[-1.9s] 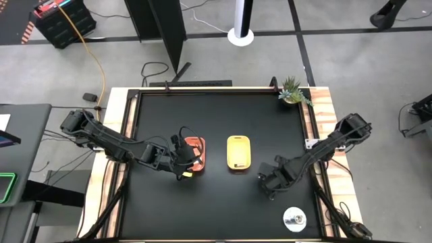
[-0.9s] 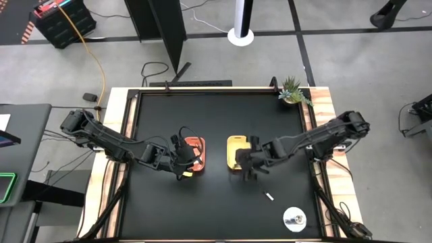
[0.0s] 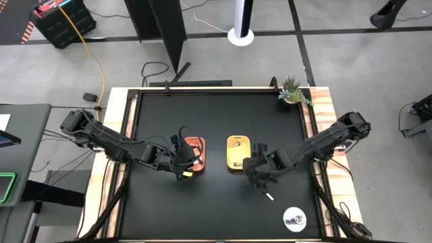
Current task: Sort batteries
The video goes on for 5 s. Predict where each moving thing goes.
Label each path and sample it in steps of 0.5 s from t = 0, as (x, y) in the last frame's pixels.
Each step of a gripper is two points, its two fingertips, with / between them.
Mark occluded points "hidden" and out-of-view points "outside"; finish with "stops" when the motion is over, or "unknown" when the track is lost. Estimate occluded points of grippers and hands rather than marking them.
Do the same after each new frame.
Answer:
right gripper: (248, 168)/(246, 161) (256, 180)/(254, 173) (265, 192)/(262, 186) (269, 198)/(265, 192) (270, 198)/(266, 193) (269, 198)/(266, 193) (268, 197)/(266, 194) (266, 197)/(264, 195) (259, 194)/(257, 191) (244, 176)/(244, 173) (236, 157)/(236, 154)

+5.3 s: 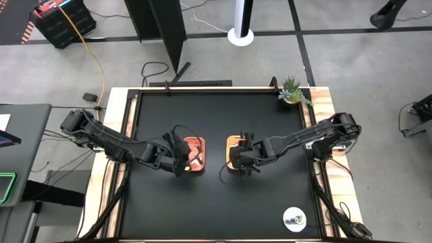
orange tray: (193, 154) (193, 154) (193, 154) (195, 154) (197, 154) (199, 155) (200, 156) (201, 156) stops
yellow tray: (238, 153) (238, 153) (237, 153) (233, 153) (228, 154) (223, 154) (222, 156) (224, 156) stops
white battery: (235, 144) (235, 144) (234, 144) (231, 144) (227, 145) (224, 145) (224, 147) stops
white battery: hidden (236, 150) (235, 147) (232, 148) (228, 148) stops
left gripper: (188, 159)/(190, 152) (179, 155)/(180, 152) (171, 154)/(172, 152) (177, 154)/(178, 152) (183, 154)/(184, 152) (189, 155)/(189, 153) (188, 155)/(188, 153) (188, 153)/(188, 151) (188, 157)/(189, 155) (189, 163)/(190, 161) (190, 165)/(191, 163)
right gripper: (236, 157)/(236, 153) (242, 156)/(242, 148) (254, 152)/(253, 146) (247, 153)/(247, 148) (241, 154)/(241, 150) (235, 155)/(235, 152) (234, 157)/(234, 154) (239, 156)/(239, 153) (246, 158)/(246, 156) (253, 161)/(253, 160) (256, 165)/(257, 163)

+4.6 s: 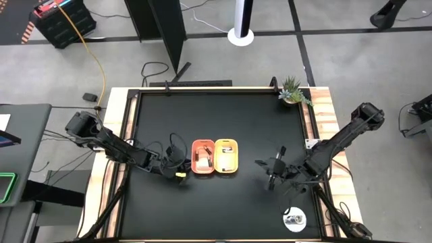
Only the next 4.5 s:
left gripper: (190, 164)/(190, 162) (190, 165)/(191, 163) (186, 155)/(186, 152) (176, 145)/(176, 143) (176, 140)/(176, 139) (171, 141)/(171, 140) stops
right gripper: (254, 162)/(255, 161) (257, 166)/(258, 164) (247, 169)/(247, 167) (265, 149)/(265, 147) (268, 142)/(268, 141) stops

